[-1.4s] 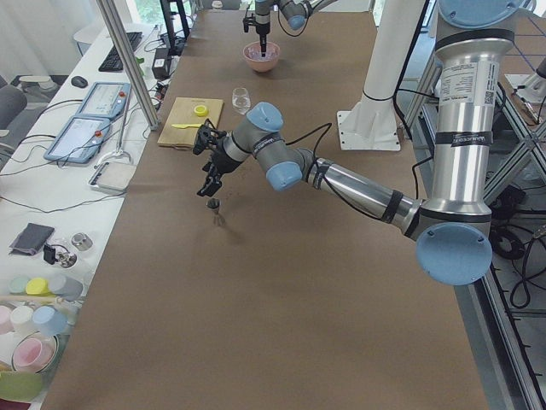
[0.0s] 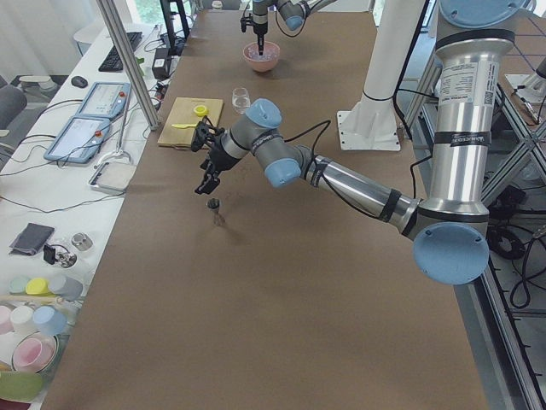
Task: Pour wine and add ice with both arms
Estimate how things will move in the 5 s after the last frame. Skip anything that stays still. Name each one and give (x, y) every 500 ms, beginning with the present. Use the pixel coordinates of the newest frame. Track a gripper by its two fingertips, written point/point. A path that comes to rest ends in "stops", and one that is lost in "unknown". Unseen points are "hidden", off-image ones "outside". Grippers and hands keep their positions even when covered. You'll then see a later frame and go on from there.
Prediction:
clear ice cube: (261, 55) (257, 50) (253, 46) (248, 41) (246, 42) (245, 50) (240, 68) (238, 79) (239, 86) (240, 97) (241, 107)
robot's left gripper: (197, 192)/(202, 170) (196, 192)/(201, 169) (194, 192)/(199, 169) (191, 199)/(197, 177) (182, 216)/(195, 196) (183, 238)/(197, 216) (186, 248)/(201, 227) stops
robot's right gripper: (260, 56)/(260, 52) (258, 53)/(258, 50) (253, 43)/(253, 41) (247, 41)/(247, 39) (244, 41)/(244, 40) (243, 57)/(244, 56) (234, 73)/(235, 72) (235, 80)/(236, 79) stops

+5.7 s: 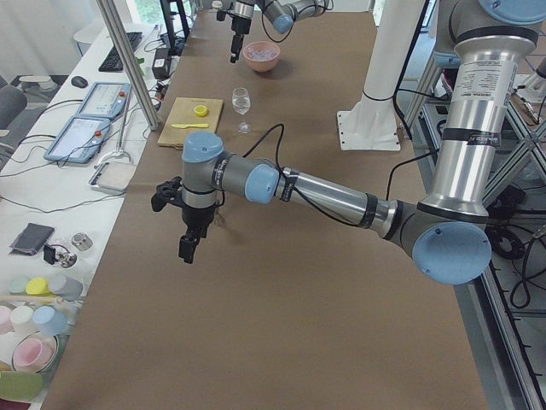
robot's left gripper: (188, 261)/(202, 238) (185, 261)/(199, 238) (178, 284)/(192, 259) (174, 299)/(186, 271) (185, 297)/(195, 267) (193, 304)/(200, 273) (197, 301)/(203, 270) (206, 300)/(211, 269) (205, 300)/(210, 269) (203, 293)/(209, 263) (211, 306)/(215, 275)
robot's right gripper: (231, 62)/(234, 59) (232, 44)/(233, 37) (238, 25)/(236, 16) (248, 14)/(246, 5) (257, 7)/outside (261, 8)/(261, 1) stops

